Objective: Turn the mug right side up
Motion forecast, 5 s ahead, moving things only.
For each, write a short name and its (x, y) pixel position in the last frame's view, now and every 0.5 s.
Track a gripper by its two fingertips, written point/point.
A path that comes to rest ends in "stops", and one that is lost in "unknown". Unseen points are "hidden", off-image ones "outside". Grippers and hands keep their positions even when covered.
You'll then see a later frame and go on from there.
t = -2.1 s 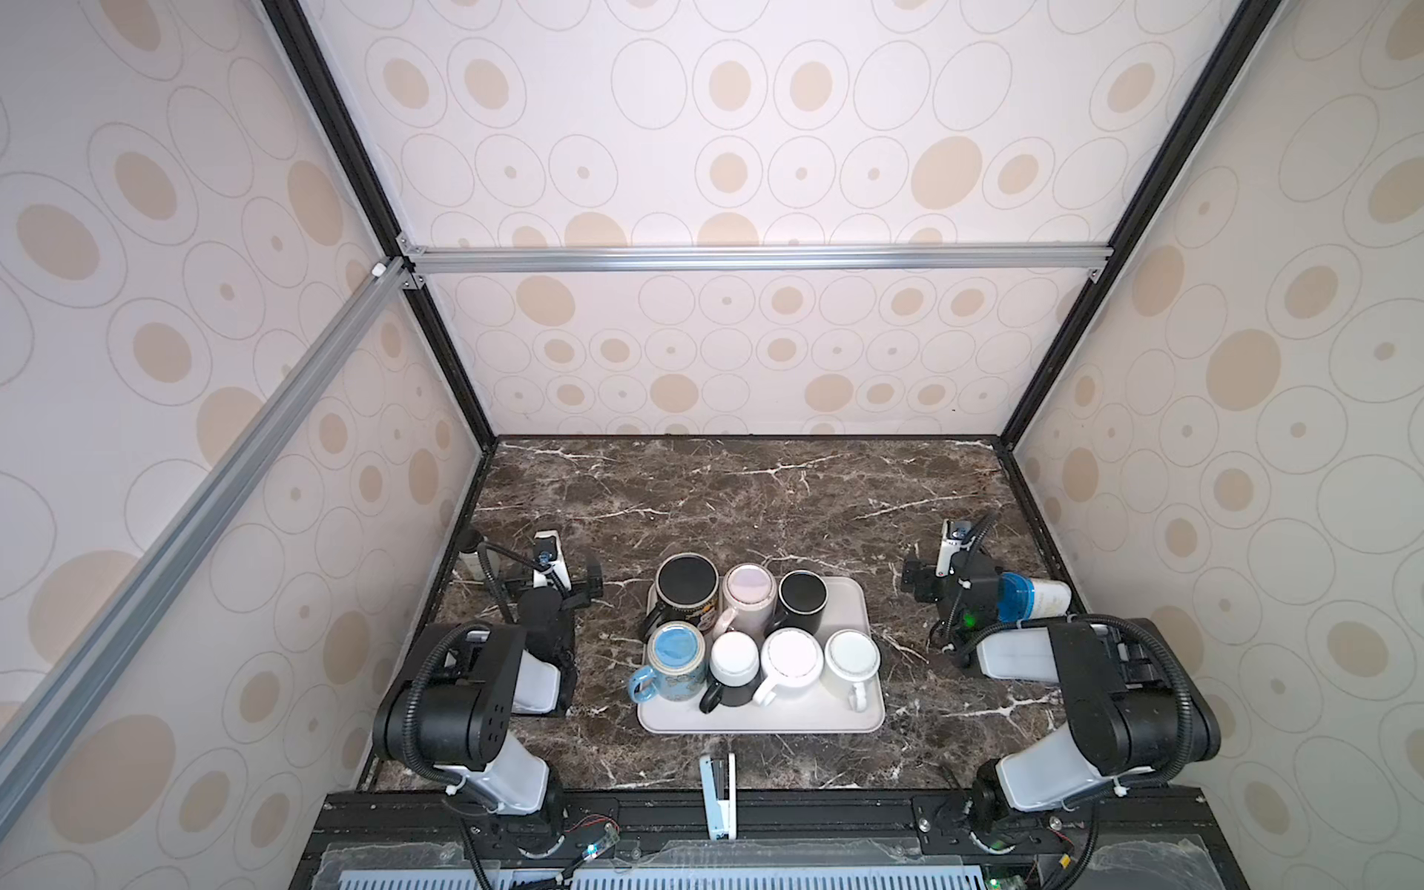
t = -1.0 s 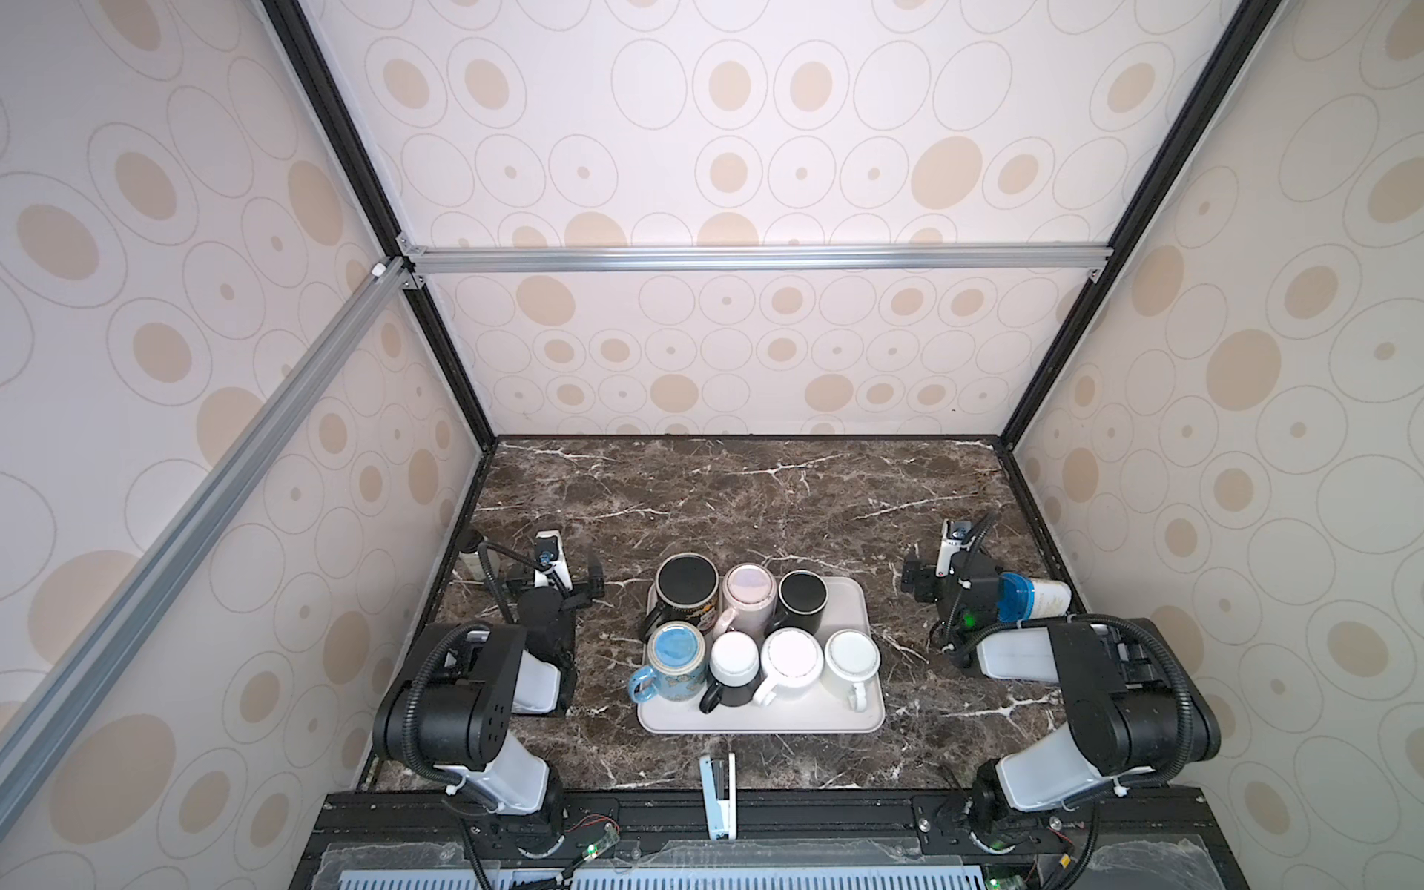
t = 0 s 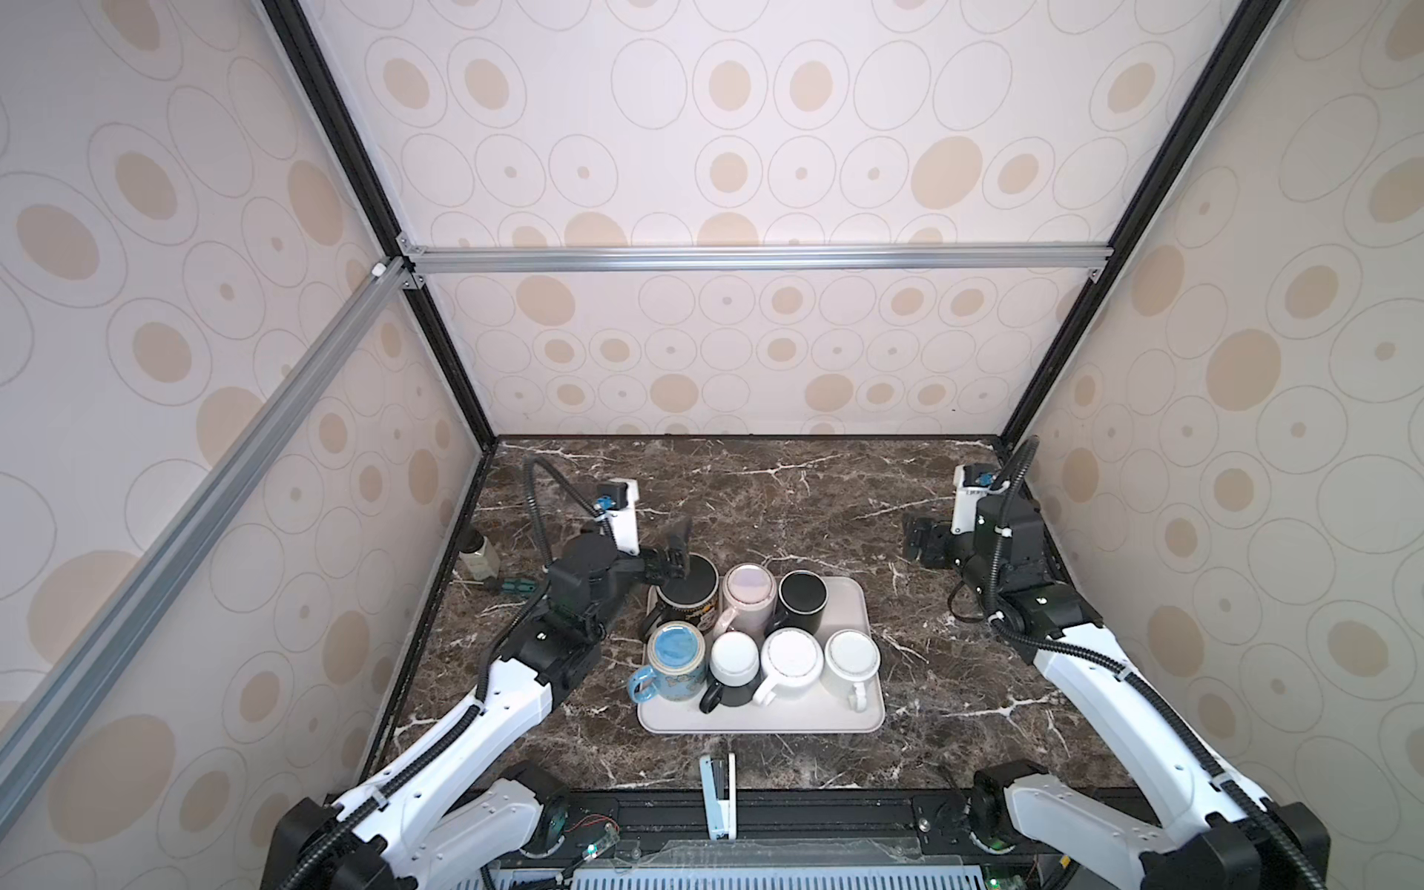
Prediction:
left gripper: (659, 525)/(688, 521) (693, 615)/(732, 615) (655, 668)/(694, 678) (659, 678)/(696, 691) (663, 676)/(701, 688) (666, 677)/(705, 690) (670, 678)/(713, 689) (672, 675)/(714, 686) (662, 678)/(698, 690) (651, 682)/(675, 695) (655, 681)/(674, 691)
right gripper: (906, 521)/(943, 521) (868, 587)/(901, 578) (866, 592)/(899, 583) (859, 594)/(892, 585) (859, 595)/(892, 586) (861, 597)/(894, 588) stops

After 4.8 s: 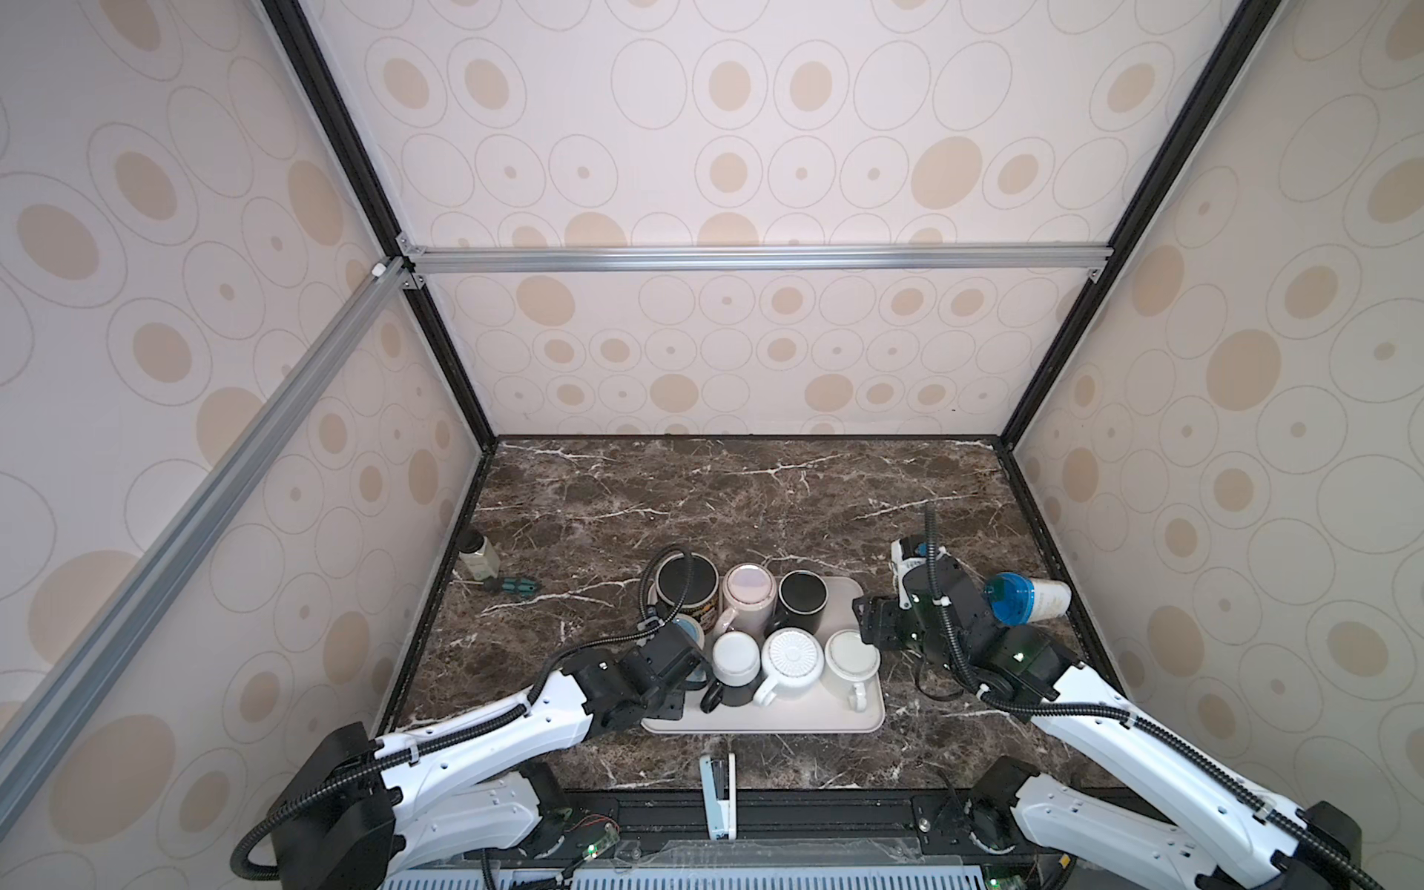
blue butterfly mug: (674, 656) (674, 655) (673, 651) (679, 637) (712, 586) (748, 512) (779, 497) (793, 488) (794, 482) (801, 474) (838, 468)
left gripper: (654, 681)/(674, 692) (657, 682)/(673, 690) (657, 683)/(671, 690) (666, 676)/(679, 682) (696, 632)/(708, 638) (734, 550)/(748, 556) (764, 535)/(775, 544) (783, 526)/(792, 534) (782, 519)/(794, 532) (733, 505)/(757, 512) (688, 516)/(716, 512)
right gripper: (852, 603)/(886, 594) (851, 605)/(884, 596) (849, 607)/(882, 598) (844, 611)/(876, 600) (828, 602)/(838, 585) (819, 605)/(828, 583) (811, 569)/(823, 546) (806, 549)/(818, 526) (809, 538)/(819, 522) (815, 518)/(822, 507) (845, 502)/(853, 494)

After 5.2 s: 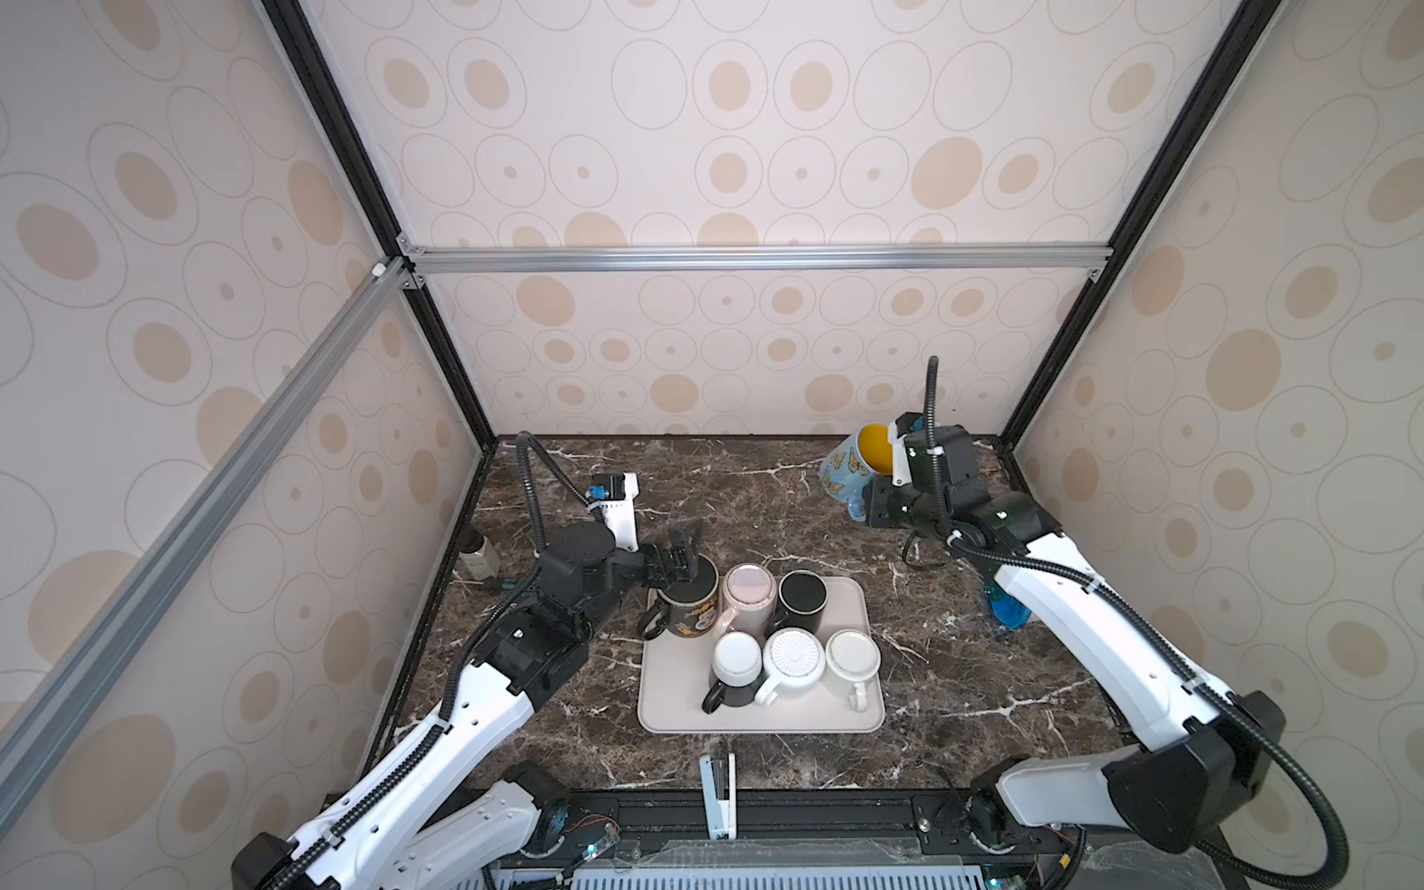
blue butterfly mug: (859, 467) (898, 491) (916, 507) (902, 515) stops
left gripper: (679, 527)/(703, 521) (679, 545)/(706, 541) (679, 558)/(705, 563) (672, 567)/(696, 574) (672, 567)/(696, 574) (672, 567)/(695, 572) (669, 573)/(692, 576) (664, 579)/(687, 583) (662, 588)/(688, 594) (663, 601)/(692, 608) (664, 608)/(695, 615)
right gripper: (863, 498)/(872, 492) (888, 514)/(899, 509) (902, 524)/(913, 520) (894, 531)/(905, 526) (893, 537)/(905, 532) (894, 541)/(912, 535) (897, 532)/(921, 527) (884, 537)/(914, 531) (865, 556)/(897, 548) (850, 574)/(881, 564) (841, 584)/(873, 573)

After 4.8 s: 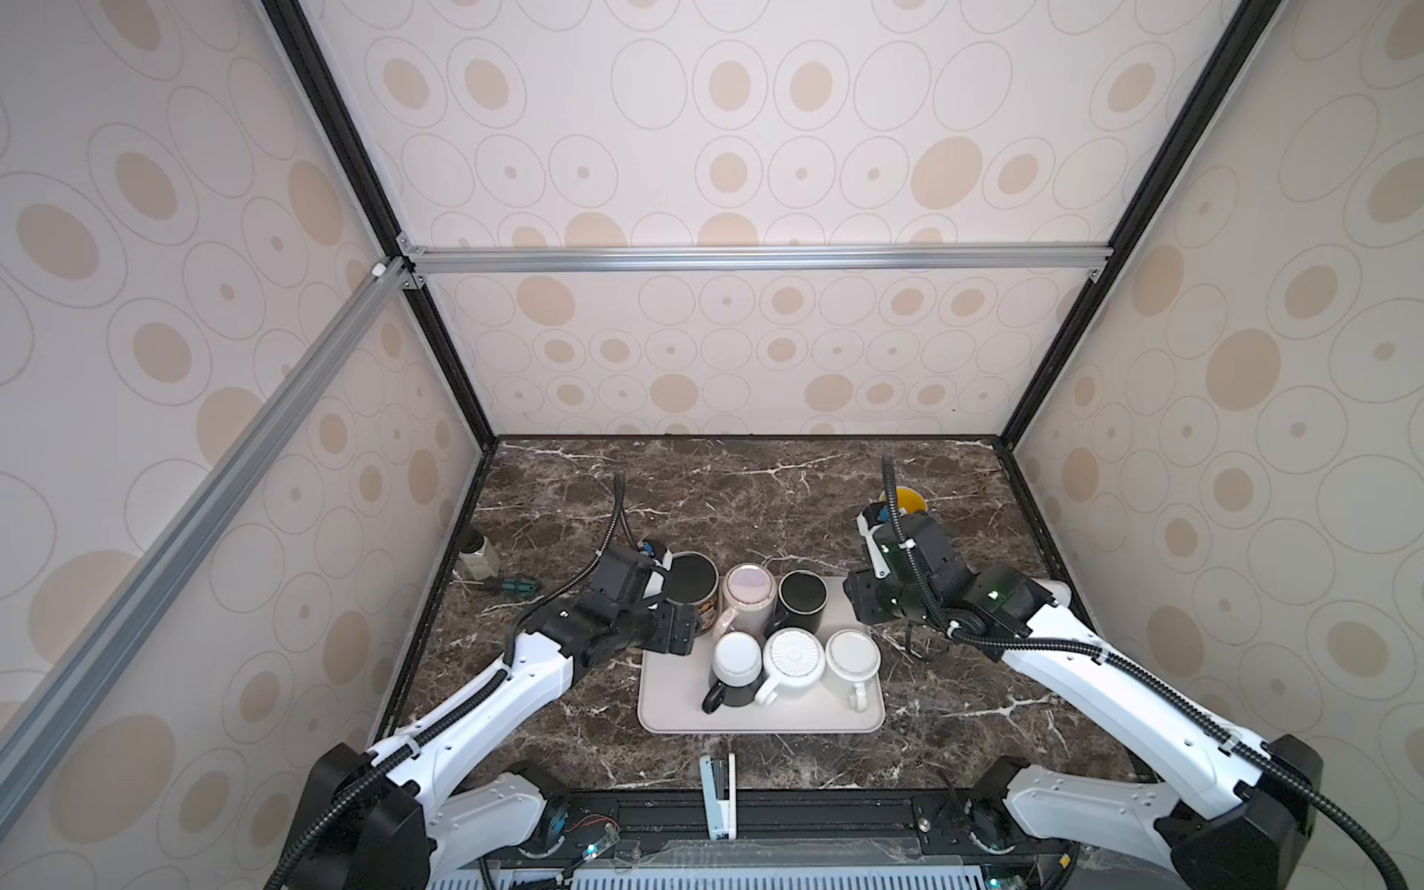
black skull mug with red interior: (685, 596) (686, 596) (688, 596) (689, 598) (690, 599) (690, 599) (687, 597) (679, 594) (676, 599) (671, 587) (690, 527)
left gripper: (663, 607)/(694, 614) (665, 609)/(696, 615) (668, 610)/(699, 616) (654, 617)/(683, 624) (654, 620)/(681, 627) (660, 621)/(682, 627) (666, 621)/(683, 627) (668, 623)/(681, 630) (661, 630)/(674, 634) (655, 622)/(669, 627) (679, 565)/(692, 572)
right gripper: (843, 583)/(874, 572) (839, 585)/(870, 574) (834, 587)/(866, 576) (834, 589)/(866, 578) (833, 590)/(864, 578) (832, 588)/(863, 577) (832, 587)/(863, 576) (828, 590)/(859, 578) (817, 594)/(848, 583) (807, 594)/(838, 583) (792, 603)/(817, 587)

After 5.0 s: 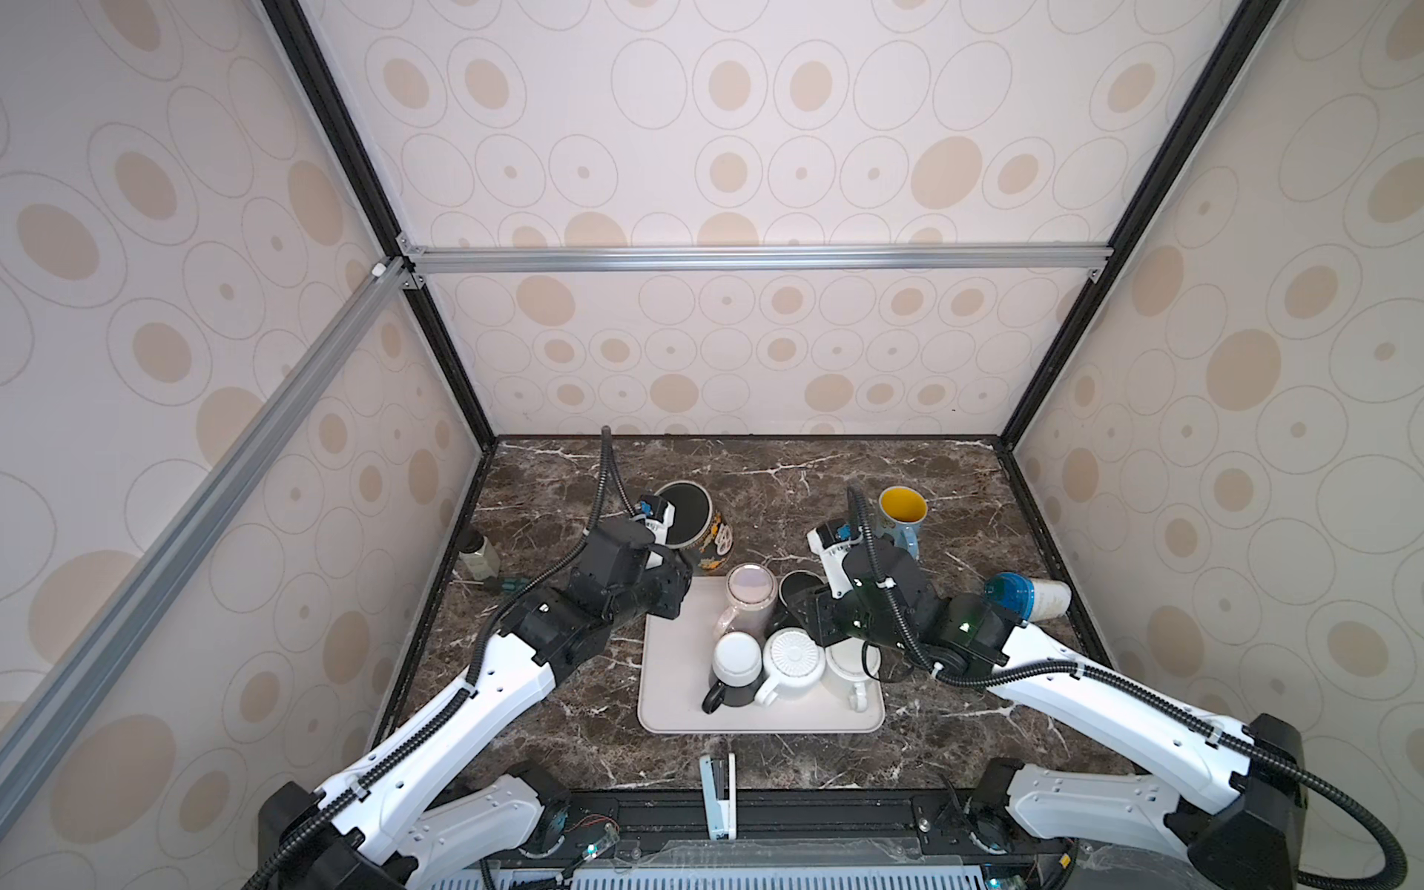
black skull mug with red interior: (690, 527) (730, 465) (735, 463) (728, 463) (720, 461) (720, 462) (721, 465) (723, 468) (731, 484) (775, 483) (819, 484)
left gripper: (679, 565)/(692, 572) (719, 514)/(730, 523) (728, 510)/(737, 519) (726, 510)/(735, 518) (722, 508)/(731, 517) (716, 508)/(729, 518) (711, 509)/(728, 520) (705, 513)/(727, 523) (702, 529)/(726, 533) (691, 531)/(717, 529) (683, 536)/(709, 532)
right gripper: (792, 603)/(817, 587) (777, 601)/(790, 578) (769, 560)/(779, 540) (743, 530)/(752, 512) (733, 522)/(742, 506) (732, 522)/(740, 508) (732, 523)/(739, 511) (737, 525)/(743, 514) (760, 537)/(767, 527) (786, 527)/(794, 519) (815, 520)/(825, 514)

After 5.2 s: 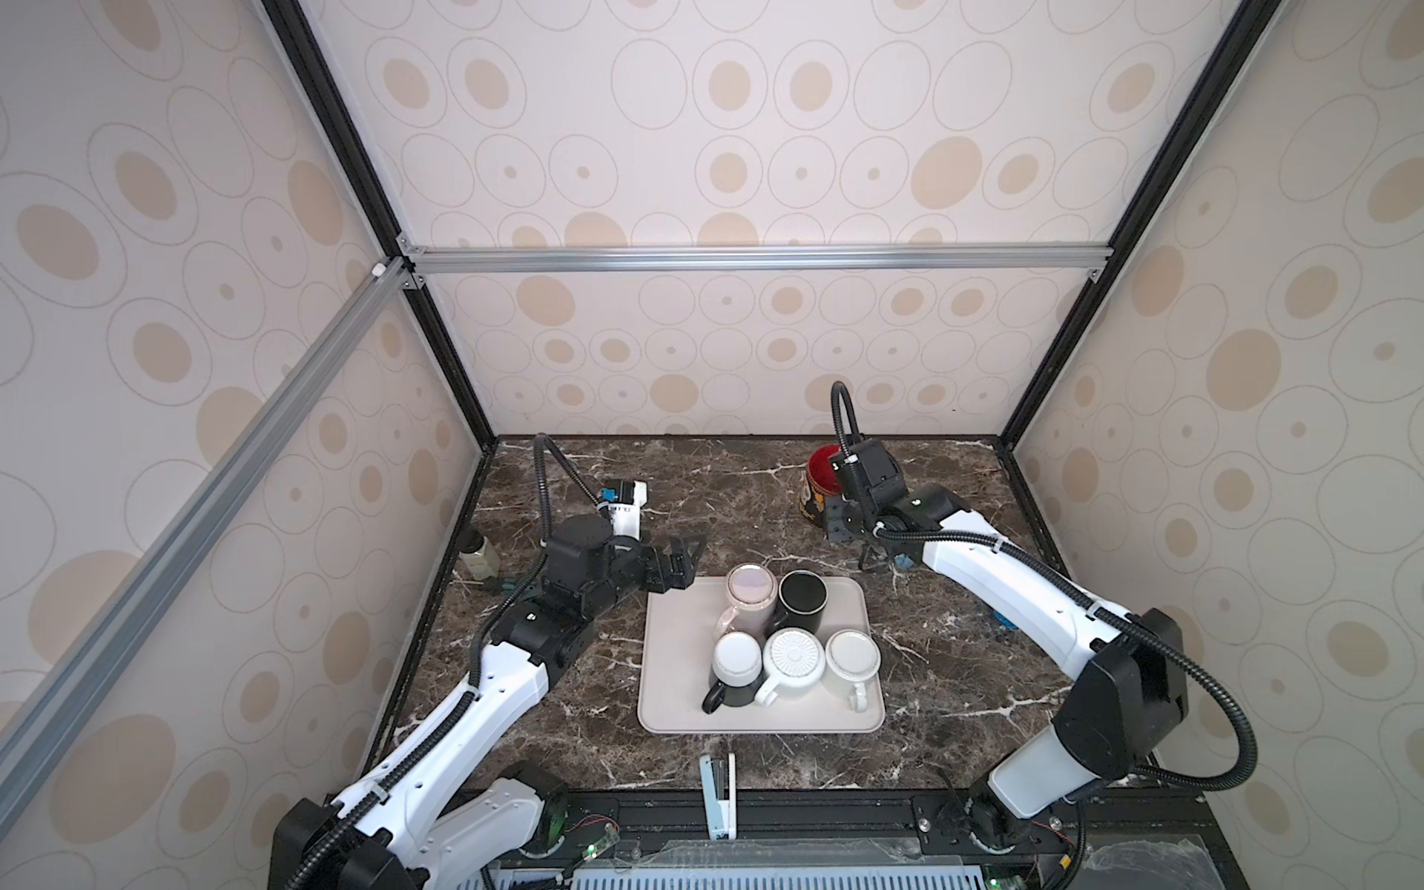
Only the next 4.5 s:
black skull mug with red interior: (832, 487) (843, 503) (839, 512) stops
left gripper: (681, 541)/(708, 536) (679, 550)/(705, 547) (676, 552)/(703, 552) (676, 552)/(703, 552) (673, 552)/(700, 552) (668, 555)/(695, 555) (671, 562)/(698, 563) (676, 588)/(705, 591) (687, 635)/(714, 642) (695, 671)/(725, 680)
right gripper: (828, 521)/(839, 516) (837, 530)/(848, 525) (830, 534)/(841, 530) (832, 536)/(843, 532) (832, 543)/(846, 538) (829, 542)/(851, 538) (828, 541)/(857, 536) (830, 538)/(861, 534) (838, 531)/(870, 527) (846, 541)/(879, 535)

